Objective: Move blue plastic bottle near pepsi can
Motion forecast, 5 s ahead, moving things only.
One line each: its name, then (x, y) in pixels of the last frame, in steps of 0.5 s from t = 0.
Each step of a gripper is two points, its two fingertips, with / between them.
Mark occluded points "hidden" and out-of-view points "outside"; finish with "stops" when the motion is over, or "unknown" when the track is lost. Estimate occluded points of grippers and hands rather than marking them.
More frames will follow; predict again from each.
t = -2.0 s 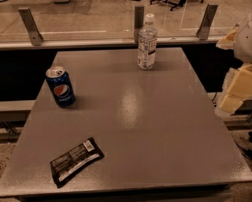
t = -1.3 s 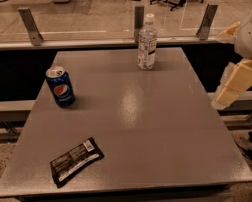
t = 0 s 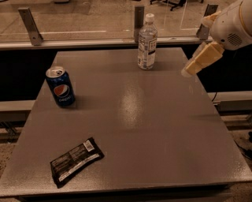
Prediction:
clear plastic water bottle: (147, 43) (147, 43) (147, 43) (147, 43) (147, 43) (147, 43) (147, 43) (147, 43) (147, 43) (146, 43) (141, 44)
robot gripper with yellow fingers: (185, 73)/(202, 21) (176, 66)/(198, 17) (168, 59)/(194, 13) (167, 59)/(192, 13) (162, 56)/(187, 13) (156, 53)/(181, 14) (148, 53)/(173, 18) (139, 55)/(164, 20) (134, 54)/(157, 24) (133, 52)/(150, 28) (135, 47)/(145, 33)

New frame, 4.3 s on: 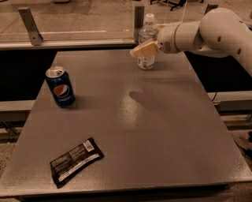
clear plastic water bottle: (147, 43) (143, 44) (138, 42) (134, 39) (123, 39) (113, 48) (105, 56) (99, 60) (94, 65) (91, 73) (89, 76)
robot gripper with yellow fingers: (132, 53)/(152, 26) (134, 49)/(147, 31) (133, 45)/(142, 31) (129, 42)/(138, 29) (119, 43)/(128, 30) (110, 51)/(120, 37) (103, 58)/(111, 44) (97, 64)/(106, 48) (93, 71)/(101, 53) (91, 78)/(96, 58) (94, 88)/(94, 57)

